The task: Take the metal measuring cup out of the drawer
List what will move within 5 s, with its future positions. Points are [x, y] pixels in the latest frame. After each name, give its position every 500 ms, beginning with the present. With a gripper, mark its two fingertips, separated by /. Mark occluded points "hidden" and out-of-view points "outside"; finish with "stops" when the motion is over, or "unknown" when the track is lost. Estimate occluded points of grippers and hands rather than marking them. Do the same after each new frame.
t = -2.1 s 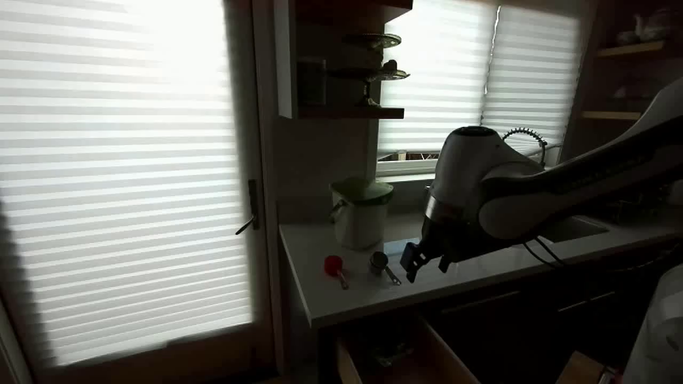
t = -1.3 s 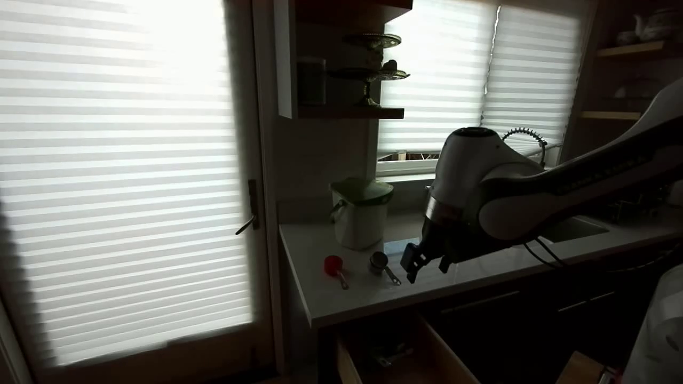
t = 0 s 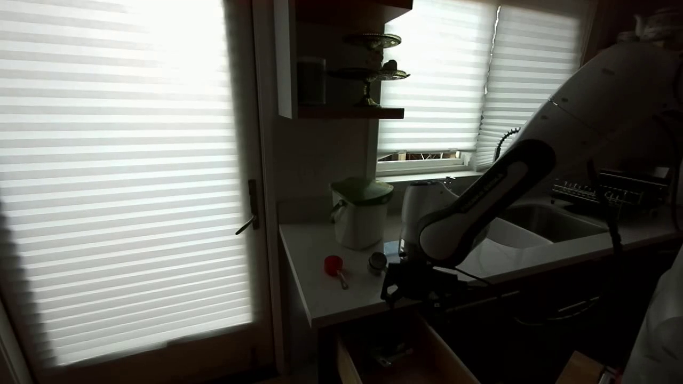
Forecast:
gripper: [429, 322]/[393, 315] [426, 323]/[391, 315] [416, 334]/[384, 323] [410, 354]/[382, 336] [407, 356]/[381, 334] [409, 358]/[385, 335] [415, 367]/[391, 344] [405, 364]/[393, 352] [405, 362]/[394, 352] [413, 368]/[405, 362] [422, 362]/[412, 356]

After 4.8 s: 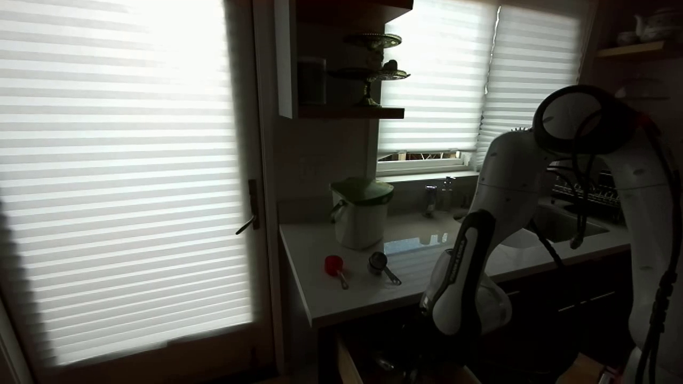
shiny metal measuring cup: [396, 352] [396, 352] [396, 352] [396, 352] hidden hidden hidden hidden hidden [403, 368] [403, 367]
gripper: [419, 369]/[409, 363] [424, 354]/[410, 347] [421, 347]/[394, 331] [411, 351]/[386, 334] [406, 358]/[382, 337] [393, 357]/[375, 337] [390, 356]/[374, 337] [381, 356]/[371, 341] [384, 359]/[372, 342] [404, 370]/[391, 358] [430, 378]/[411, 364]

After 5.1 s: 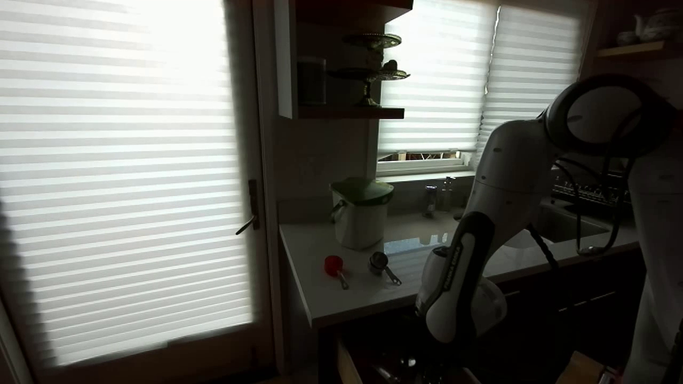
shiny metal measuring cup: [403, 367] [402, 366] [400, 366] [400, 366] [400, 366] [401, 364] [408, 356] [408, 331] [400, 299] [398, 284] [402, 272]
gripper: [430, 375]/[407, 359] [422, 365]/[397, 348] [418, 360]/[393, 344] [414, 363]/[390, 349] [412, 367]/[390, 355] [411, 367]/[394, 358] [422, 359]/[404, 352] [421, 333]/[401, 327] [408, 287]/[390, 281] [409, 289]/[390, 283] [412, 268]/[396, 261]

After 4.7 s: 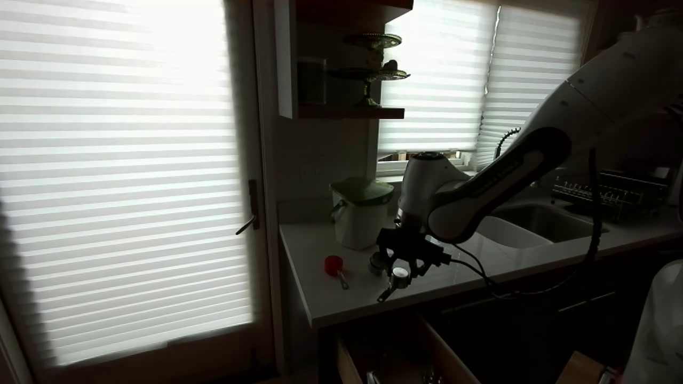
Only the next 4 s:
shiny metal measuring cup: [397, 281] [406, 265] [417, 271] [425, 266] stops
gripper: [408, 283]/[390, 276] [416, 265]/[401, 259] [429, 274]/[416, 267] [440, 272]/[429, 264] [433, 267]/[424, 258] [433, 270]/[424, 260] [437, 268]/[421, 253] [441, 251]/[420, 235] [456, 242]/[427, 230]

